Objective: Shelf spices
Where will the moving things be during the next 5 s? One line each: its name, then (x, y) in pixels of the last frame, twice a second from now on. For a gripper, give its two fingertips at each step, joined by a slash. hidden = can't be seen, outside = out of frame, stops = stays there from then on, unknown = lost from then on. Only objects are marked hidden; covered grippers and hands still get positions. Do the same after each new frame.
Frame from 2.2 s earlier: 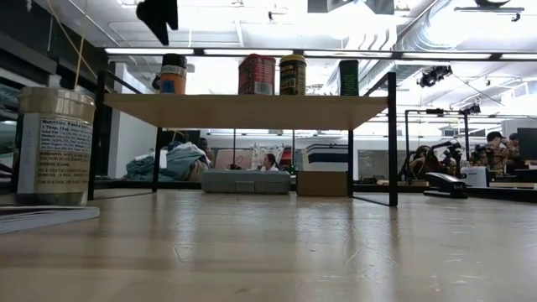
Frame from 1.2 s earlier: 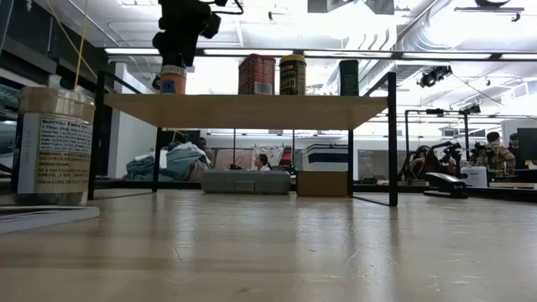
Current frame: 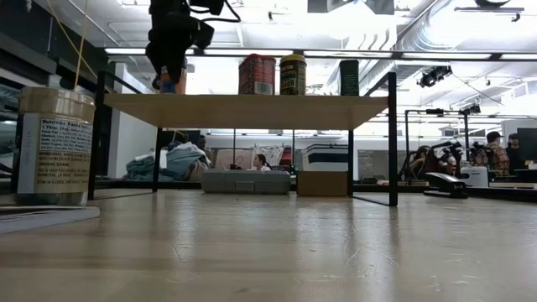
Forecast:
orange spice bottle with black cap: (173, 77) (171, 55) hidden (121, 87) (111, 127) (107, 143) stops
green pepper tin: (349, 81) (349, 81) (349, 81) (349, 81) (349, 81) (349, 81) (349, 81) (349, 81) (347, 81) (346, 68) (366, 16)
robot's left gripper: (168, 86)/(175, 82) (170, 47)/(170, 36) outside (144, 112)/(101, 111) (149, 105)/(81, 97) (170, 78)/(118, 77) (206, 43)/(199, 30) (196, 22)/(199, 4) (197, 19)/(200, 1) (197, 19)/(200, 1) (198, 4)/outside
robot's right gripper: outside outside outside outside outside outside outside (328, 37)/(362, 48) (320, 78)/(357, 79) (332, 84)/(343, 83) outside

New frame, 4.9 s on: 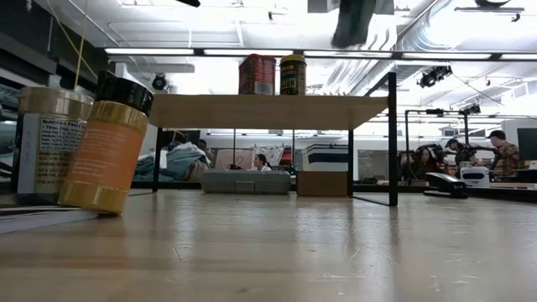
green pepper tin: (354, 19) (413, 5) (371, 123) (298, 168) (302, 168) stops
seasoning can with yellow lid: (293, 78) (293, 78) (293, 78) hidden hidden (293, 78) (293, 78) (293, 78) (306, 55) hidden (512, 101)
robot's right gripper: (344, 5)/(354, 11) outside (334, 104)/(340, 107) (289, 94)/(312, 107) outside/(319, 13) (284, 38)/(310, 50) (273, 56)/(298, 66) (280, 71)/(305, 77) (286, 68)/(303, 71) outside (474, 28)/(488, 37)

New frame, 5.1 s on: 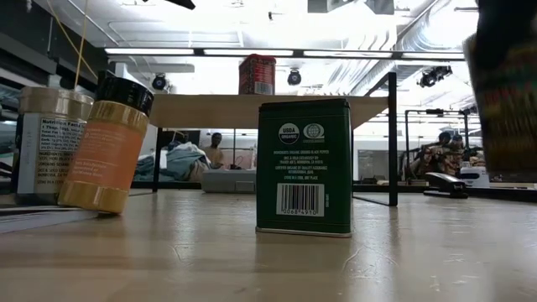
seasoning can with yellow lid: (512, 101) (479, 143) (470, 152) stops
robot's left gripper: (194, 6)/outside (194, 6)/outside outside (253, 36)/(247, 30) (263, 55)/(240, 56) (270, 59)/(248, 62) (266, 68)/(248, 70) (270, 91)/(250, 92) (246, 73)/(225, 69) (196, 3)/outside outside
robot's right gripper: (485, 75)/(502, 76) (435, 117)/(460, 121) (446, 0)/(451, 31) outside outside outside outside outside outside outside/(281, 21) (240, 66)/(280, 74)

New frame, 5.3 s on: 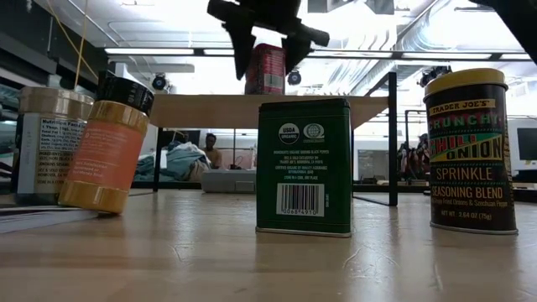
red patterned spice tin: (265, 71) hidden hidden hidden (525, 161) (525, 165) stops
wooden shelf with black frame: (247, 131) (247, 131) (247, 131) (247, 131) (247, 131) (247, 131) (247, 131) (248, 132) (257, 136) (262, 140) (265, 142)
robot's left gripper: outside outside outside outside outside outside outside (181, 77)/(181, 77) (198, 119)/(198, 119) (224, 104)/(224, 104) (225, 114)/(225, 114)
robot's right gripper: (241, 80)/(274, 84) (301, 20)/(319, 26) outside outside outside outside (346, 37)/(347, 38) (321, 95)/(321, 95) (330, 120)/(330, 120) (348, 122)/(348, 122) (342, 115)/(342, 115)

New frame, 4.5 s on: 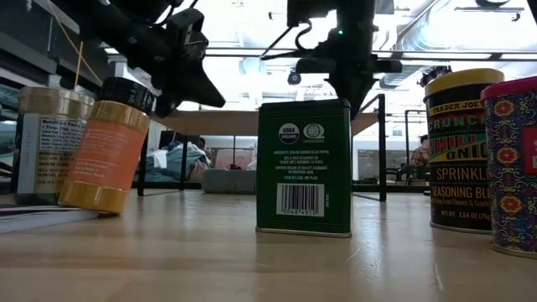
robot's left gripper: (224, 104)/(224, 104) (225, 114)/(225, 114) (233, 100)/(233, 100) (245, 55)/(245, 55) (248, 37)/(248, 37) (235, 48)/(235, 48) (225, 48)/(225, 48) outside outside (29, 44)/(29, 44) (56, 79)/(56, 79)
robot's right gripper: (348, 122)/(348, 122) (342, 115)/(342, 115) (350, 118)/(350, 118) (341, 108)/(341, 108) (375, 112)/(375, 112) (376, 134)/(376, 134) (371, 132)/(371, 132) (343, 41)/(343, 41) (374, 1)/(374, 1) (376, 6)/(376, 6) (377, 9)/(377, 9)

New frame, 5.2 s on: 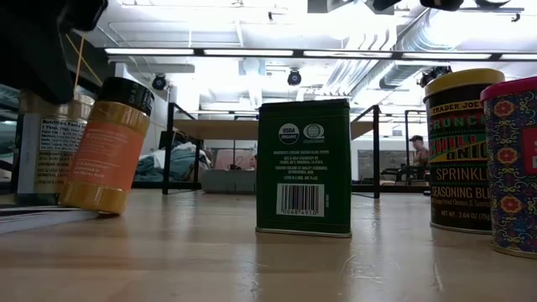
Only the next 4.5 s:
orange spice bottle with black cap: (107, 143) (107, 143) (118, 149) (137, 152) stops
sesame jar with gold lid: (54, 147) (54, 147) (62, 148) (83, 151) stops
robot's left gripper: (66, 108)/(66, 108) (74, 139)/(74, 139) (88, 156)/(88, 156) (108, 149)/(108, 149) (70, 78)/(70, 78) outside (137, 2)/(137, 2) (125, 6)/(125, 6) (113, 19)/(113, 19) (110, 24)/(110, 24)
robot's right gripper: (376, 9)/(376, 9) (374, 10)/(374, 10) (372, 9)/(372, 9) (372, 11)/(372, 11) (379, 18)/(379, 18) (428, 30)/(428, 30) (488, 34)/(488, 34) (502, 35)/(502, 35) (496, 32)/(496, 32) (459, 36)/(459, 36)

